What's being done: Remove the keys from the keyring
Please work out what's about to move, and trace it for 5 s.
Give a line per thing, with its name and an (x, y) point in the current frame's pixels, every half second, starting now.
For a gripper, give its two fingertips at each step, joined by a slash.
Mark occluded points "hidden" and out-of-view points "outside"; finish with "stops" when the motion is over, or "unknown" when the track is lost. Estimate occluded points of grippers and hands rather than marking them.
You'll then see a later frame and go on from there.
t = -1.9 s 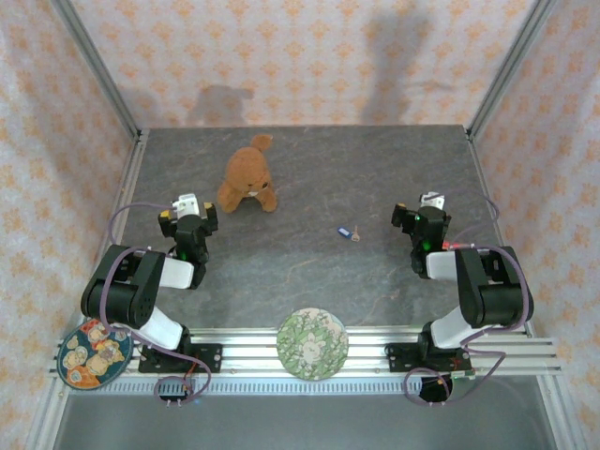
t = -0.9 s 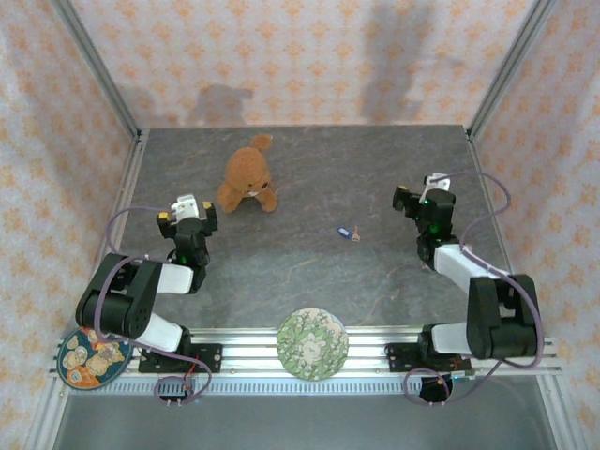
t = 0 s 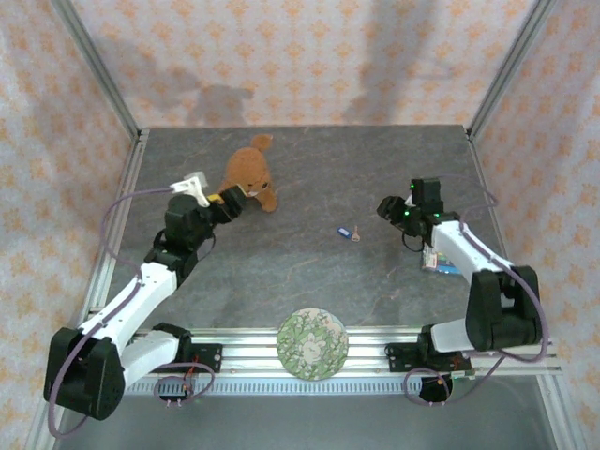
robot's left gripper: (217, 195)/(239, 187) (273, 215)/(291, 215) (280, 220)/(298, 220) (283, 218)/(300, 218) (283, 218)/(299, 218) (284, 219)/(300, 219) (284, 220)/(300, 220) (282, 222)/(299, 222) stops
robot's right gripper: (383, 209)/(396, 217) (357, 226)/(370, 233) (351, 234)/(359, 237) (346, 233)/(351, 235) (343, 229)/(351, 231) (340, 231)/(347, 233) (336, 231)/(347, 230) (340, 238)/(351, 236) (339, 237)/(350, 235) (342, 237)/(348, 235) (345, 235)/(348, 234)

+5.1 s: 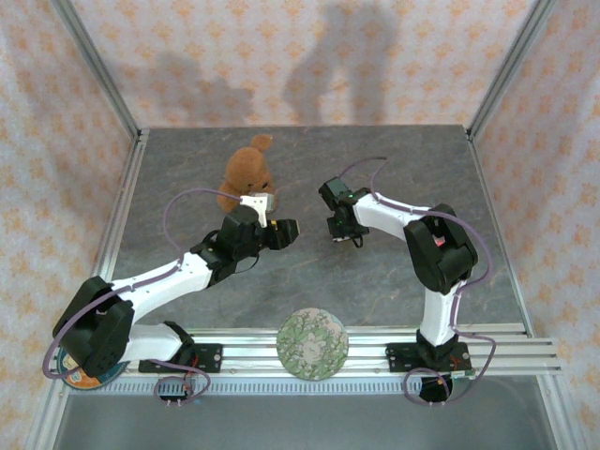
keyring with blue tag and key: (341, 237) hidden hidden (334, 215) (326, 210) (318, 203) stops
robot's left gripper: (280, 224)/(296, 224) (279, 224)/(296, 224) (279, 224)/(296, 224) (275, 208)/(301, 210) (278, 169)/(289, 167) (305, 187)/(317, 198) (316, 199)/(326, 214) (320, 206)/(325, 215) (316, 214)/(319, 218) (312, 210)/(315, 213) (313, 201)/(323, 214)
robot's right gripper: (345, 234)/(349, 233) (348, 233)/(349, 232) (349, 229)/(349, 229) (339, 210)/(340, 210) (329, 196)/(329, 196) (320, 189)/(320, 189) stops

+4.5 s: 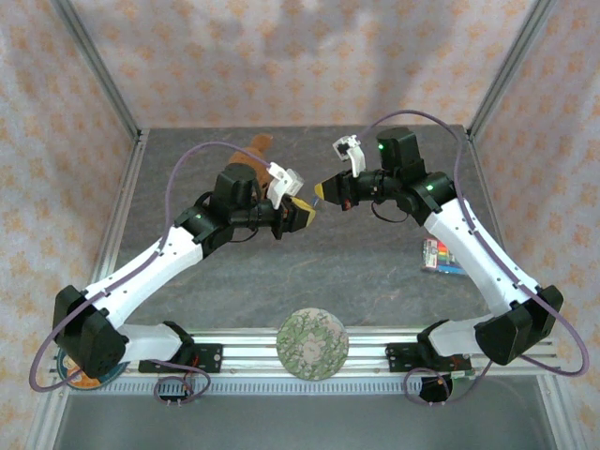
robot's left gripper: (313, 211)/(315, 213) (313, 201)/(323, 214) (321, 206)/(325, 212) (319, 213)/(319, 213) (316, 214)/(317, 215) (316, 215)/(316, 215) (313, 201)/(314, 201) (317, 202)/(318, 202) (325, 201)/(325, 201) (333, 198)/(333, 198) (330, 184)/(330, 184)
robot's right gripper: (317, 189)/(317, 189) (316, 188)/(316, 188) (317, 189)/(317, 189) (318, 188)/(318, 188) (318, 189)/(318, 189) (318, 189)/(318, 189) (323, 179)/(332, 177) (337, 182)/(350, 181) (330, 184)/(340, 178) (329, 186)/(333, 177) (325, 197)/(326, 186)

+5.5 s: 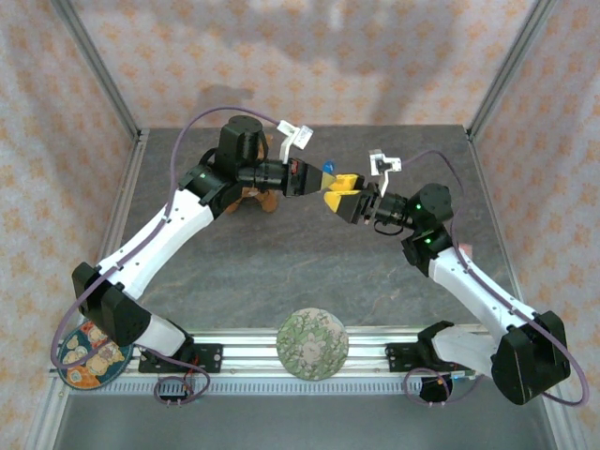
keyring with blue tag and key: (330, 171) (329, 167) (326, 165) (322, 167) (322, 165) (322, 160) (323, 158) (324, 157) (323, 158) (322, 161) (320, 163)
robot's left gripper: (331, 179)/(331, 180) (333, 176)/(333, 176) (326, 172)/(326, 172) (323, 175)/(323, 175) (325, 172)/(325, 172) (326, 169)/(326, 169) (326, 167)/(326, 167) (327, 167)/(327, 167) (326, 167)/(326, 167) (324, 170)/(324, 170) (318, 168)/(318, 168)
robot's right gripper: (326, 195)/(327, 183) (322, 189)/(324, 177) (326, 181)/(327, 177) (329, 180)/(329, 180) (327, 182)/(332, 170) (323, 177)/(324, 164) (321, 179)/(321, 167) (317, 172)/(317, 160) (319, 171)/(319, 165) (321, 174)/(321, 169) (323, 176)/(324, 175)

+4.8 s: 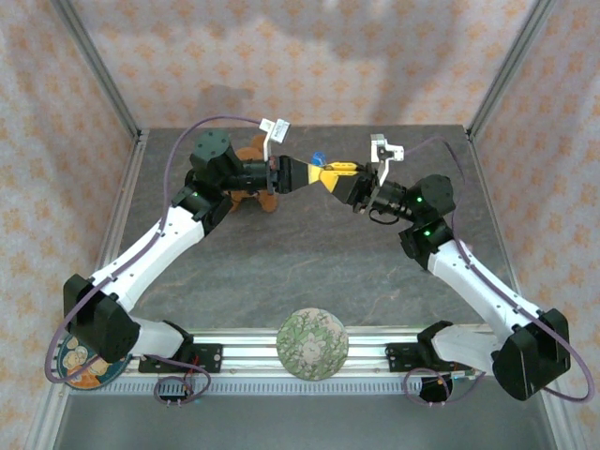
keyring with blue tag and key: (321, 162) (320, 163) (322, 170) (329, 183) (324, 195) (317, 200) (314, 204) (314, 205) (313, 202) stops
robot's left gripper: (322, 171)/(322, 171) (318, 170)/(318, 170) (310, 187)/(310, 188) (280, 198)/(293, 210) (286, 194)/(301, 210) (304, 196)/(317, 217) (308, 193)/(319, 211) (310, 194)/(321, 212) (316, 195)/(323, 206) stops
robot's right gripper: (322, 175)/(323, 171) (326, 176)/(326, 176) (328, 179)/(328, 179) (335, 185)/(335, 185) (329, 196)/(329, 196) (323, 202)/(323, 202) (320, 207)/(320, 207) (319, 208)/(319, 208) (319, 209)/(319, 209) (318, 207)/(319, 207) (319, 203)/(319, 203)

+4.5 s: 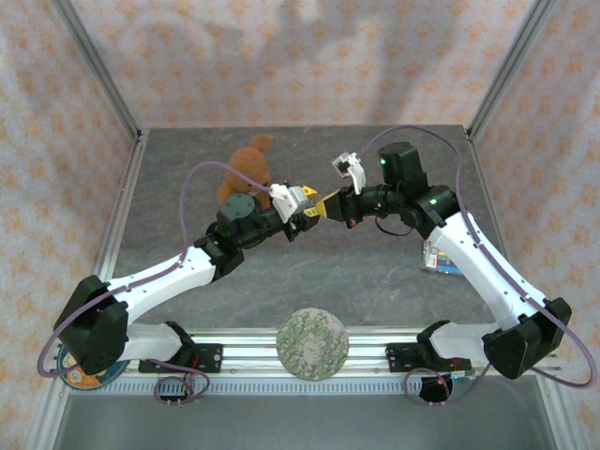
robot's left gripper: (316, 193)/(324, 205) (318, 194)/(323, 202) (317, 191)/(324, 201) (319, 189)/(325, 197) (320, 189)/(324, 197) (323, 195)/(323, 195) (325, 202)/(325, 202) (325, 205)/(325, 206) (323, 206)/(323, 207) (320, 212)/(320, 212) (319, 211)/(319, 212)
robot's right gripper: (318, 207)/(319, 207) (319, 203)/(319, 203) (319, 201)/(319, 201) (319, 201)/(319, 201) (319, 199)/(319, 199) (323, 199)/(323, 199) (328, 206)/(328, 206) (330, 209)/(330, 209) (328, 212)/(328, 211) (325, 217)/(325, 217) (324, 218)/(324, 218)

